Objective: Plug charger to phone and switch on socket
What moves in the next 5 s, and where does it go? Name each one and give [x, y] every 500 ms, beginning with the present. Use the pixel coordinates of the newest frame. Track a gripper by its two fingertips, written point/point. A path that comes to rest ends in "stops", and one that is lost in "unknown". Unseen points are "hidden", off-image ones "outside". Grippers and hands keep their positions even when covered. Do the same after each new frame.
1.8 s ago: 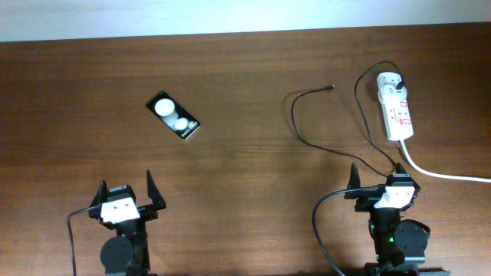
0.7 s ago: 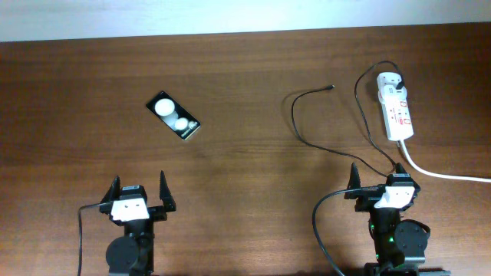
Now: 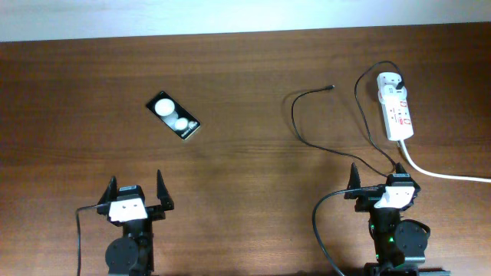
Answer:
black smartphone: [173, 115] [173, 115] [173, 115] [173, 115] [173, 115] [173, 115] [173, 115] [175, 123] [176, 129] [175, 131] [156, 146]
robot's left gripper: [115, 178]/[157, 171] [105, 153]/[151, 148] [146, 166]/[186, 160] [141, 122]/[176, 102] [148, 124]/[174, 102] [156, 117]/[179, 93] [160, 126]/[182, 104] [167, 132]/[184, 116] [167, 138]/[188, 119] [168, 141]/[186, 126] [147, 137]/[168, 117]

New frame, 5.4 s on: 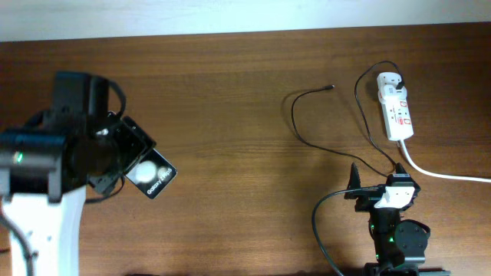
black smartphone: [137, 159] [141, 147] [146, 134] [148, 129] [157, 124] [180, 123] [189, 123] [200, 123] [211, 144] [214, 158] [214, 155]
robot's left gripper: [122, 169]/[147, 142] [112, 187]/[137, 159] [136, 147]/[158, 120] [139, 144]/[160, 116] [151, 138]/[168, 108] [181, 133]/[202, 107] [180, 133]/[201, 107] [154, 133]/[187, 99] [123, 222]/[143, 186] [197, 180]/[205, 149] [204, 158]/[204, 142]
robot's right gripper: [355, 165]/[396, 165] [340, 167]/[368, 166] [319, 196]/[317, 187] [267, 160]/[273, 152] [206, 149]/[216, 138] [193, 130]/[202, 126] [197, 130]/[198, 129] [200, 126]/[201, 126] [219, 160]/[220, 160] [223, 159]/[223, 159] [219, 153]/[219, 154]

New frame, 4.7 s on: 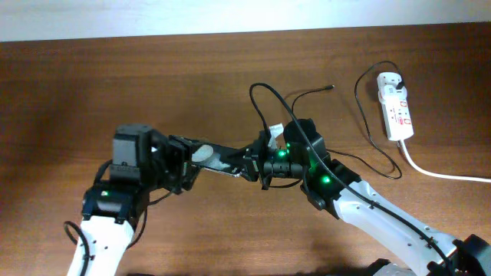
black smartphone: [214, 158] [215, 153] [202, 145] [200, 143] [207, 149] [207, 148] [206, 148] [206, 148] [206, 148] [206, 148] [212, 139]
black charger cable: [352, 123] [352, 123] [352, 123] [352, 123] [352, 123] [352, 123] [352, 123] [355, 137] [357, 143] [357, 142] [360, 144]
robot's left gripper: [202, 166]/[205, 143] [205, 152]/[205, 146] [198, 141]/[198, 140] [203, 140]/[203, 139] [206, 141]/[206, 140] [205, 141]/[205, 140] [205, 141]/[205, 140] [205, 141]/[205, 140] [205, 141]/[205, 140] [205, 141]/[205, 140] [205, 131]/[205, 131]
robot's right gripper: [222, 160]/[222, 161] [217, 154]/[217, 155] [215, 147]/[216, 156] [271, 143]/[295, 166] [315, 121]/[341, 141] [307, 83]/[325, 98] [306, 87]/[312, 94] [299, 144]/[299, 145] [292, 143]/[301, 143] [291, 137]/[297, 138] [302, 123]/[302, 123]

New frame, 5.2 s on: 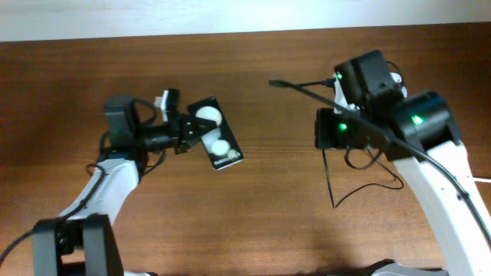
black smartphone: [216, 133] [227, 126] [229, 122] [228, 119] [227, 117] [225, 114] [225, 112] [242, 120] [260, 128] [264, 137] [259, 143]
black charger cable: [362, 146] [335, 154] [327, 155] [325, 154] [323, 154] [321, 152] [322, 150] [329, 155] [336, 159] stops
robot's left gripper: [215, 125]/[215, 125] [230, 117]/[230, 117] [230, 114]/[230, 113] [229, 113]/[229, 112] [227, 110]/[227, 110] [226, 110]/[226, 110] [224, 104]/[224, 104] [243, 121]/[243, 121] [271, 106]/[271, 106] [263, 133]/[263, 133] [254, 137]/[271, 132]
robot's right gripper: [322, 134]/[322, 134] [265, 174]/[265, 174] [251, 176]/[251, 176] [249, 173]/[249, 173] [246, 170]/[247, 170] [245, 167]/[245, 167] [240, 161]/[240, 160] [249, 160]/[262, 155] [346, 190]/[373, 180] [347, 193]/[375, 182] [340, 202]/[386, 185]

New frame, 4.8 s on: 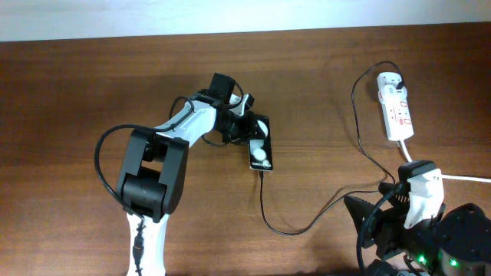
robot's left gripper: [259, 138]/[264, 136] [247, 136]/[273, 128] [238, 133]/[267, 126] [172, 118]/[210, 112] [107, 158]/[158, 148] [76, 184]/[131, 169] outside/[93, 259] outside/[93, 263] outside stops
robot's right gripper: [347, 197]/[378, 186] [341, 202]/[386, 186] [337, 190]/[381, 175] [348, 167]/[349, 167] [399, 149]/[399, 149] [425, 109]/[425, 109] [408, 99]/[408, 99] [404, 103]/[405, 103] [402, 103]/[402, 103] [407, 98]/[407, 98] [402, 104]/[402, 104]

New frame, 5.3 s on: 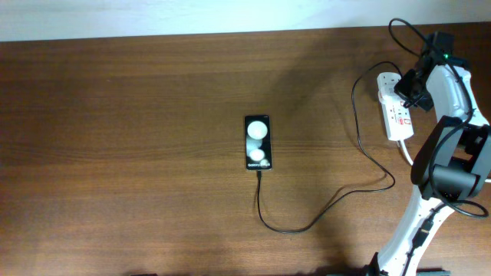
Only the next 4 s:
robot's left gripper: outside outside outside outside outside [50, 241]/[98, 222] [109, 182]/[147, 170] stops
robot's right gripper: [410, 100]/[410, 100] [404, 102]/[405, 102] [401, 104]/[401, 104] [425, 84]/[425, 85] outside outside outside outside outside

